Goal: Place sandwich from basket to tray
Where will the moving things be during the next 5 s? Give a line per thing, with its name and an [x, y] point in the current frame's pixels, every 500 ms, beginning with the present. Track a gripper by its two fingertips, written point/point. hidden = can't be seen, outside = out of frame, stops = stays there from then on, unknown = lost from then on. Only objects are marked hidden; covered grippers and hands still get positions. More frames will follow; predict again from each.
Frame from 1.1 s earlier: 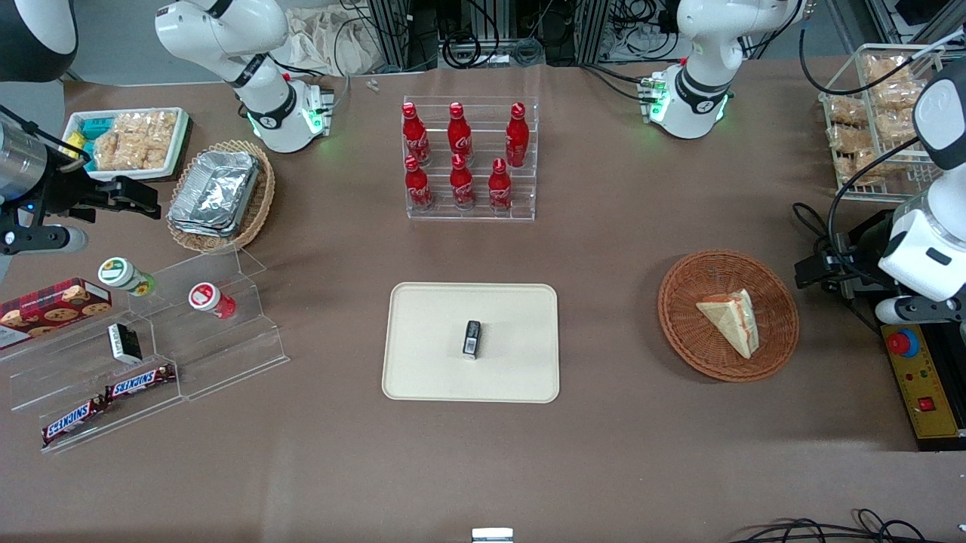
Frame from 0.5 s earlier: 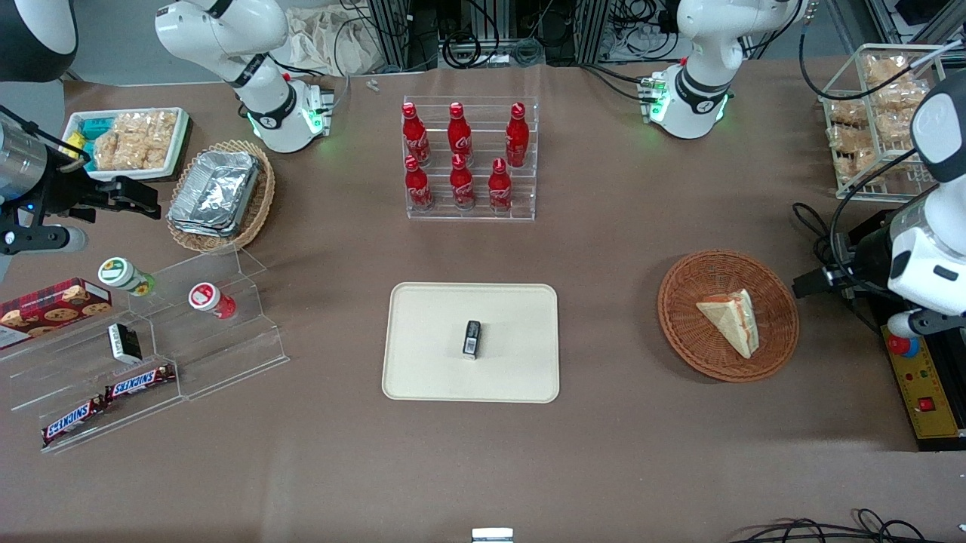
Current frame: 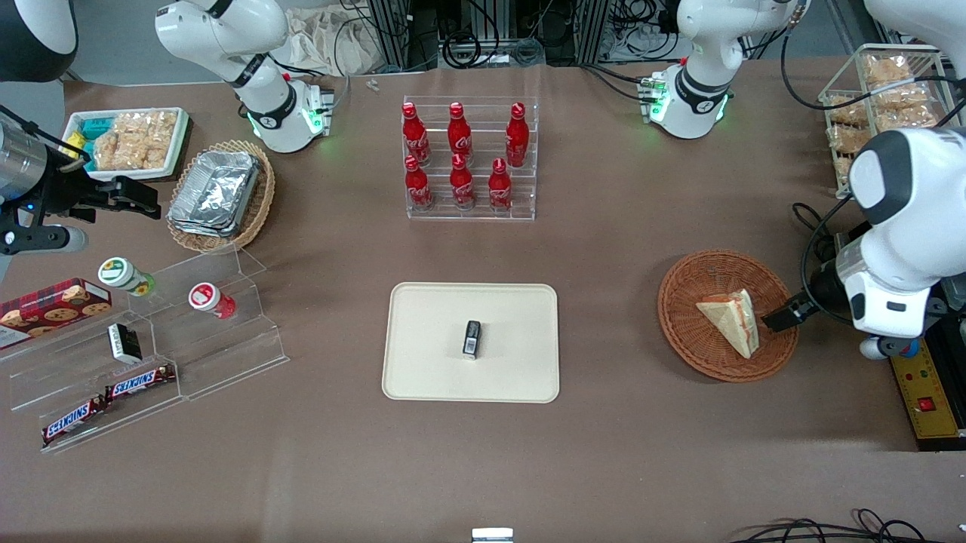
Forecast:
triangular wrapped sandwich: [732, 320] [732, 320] [732, 320] [732, 320] [732, 320] [731, 323] [744, 326] [766, 319] [703, 316] [645, 323] [582, 329]
gripper: [774, 330]/[809, 302] [742, 336]/[771, 309] [728, 331]/[757, 305] [723, 329]/[752, 304] [721, 332]/[749, 308] [728, 325]/[739, 317] [744, 326]/[750, 321] [768, 317]/[775, 313] [698, 309]/[705, 304] [638, 326]/[646, 322] [582, 325]/[589, 323]

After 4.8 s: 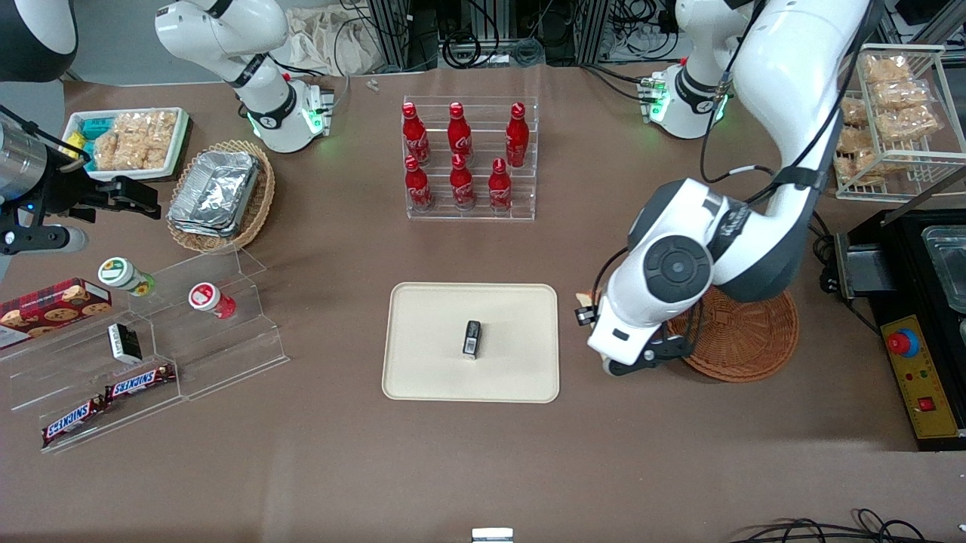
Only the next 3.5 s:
triangular wrapped sandwich: [599, 324] [543, 340] [533, 345] stops
gripper: [600, 322]/[608, 319] [545, 338]/[551, 337] [529, 341]/[537, 341] [527, 347]/[564, 345] [612, 352]/[662, 339] [690, 317]/[744, 308] [764, 275]/[818, 269] [791, 268]/[848, 269]

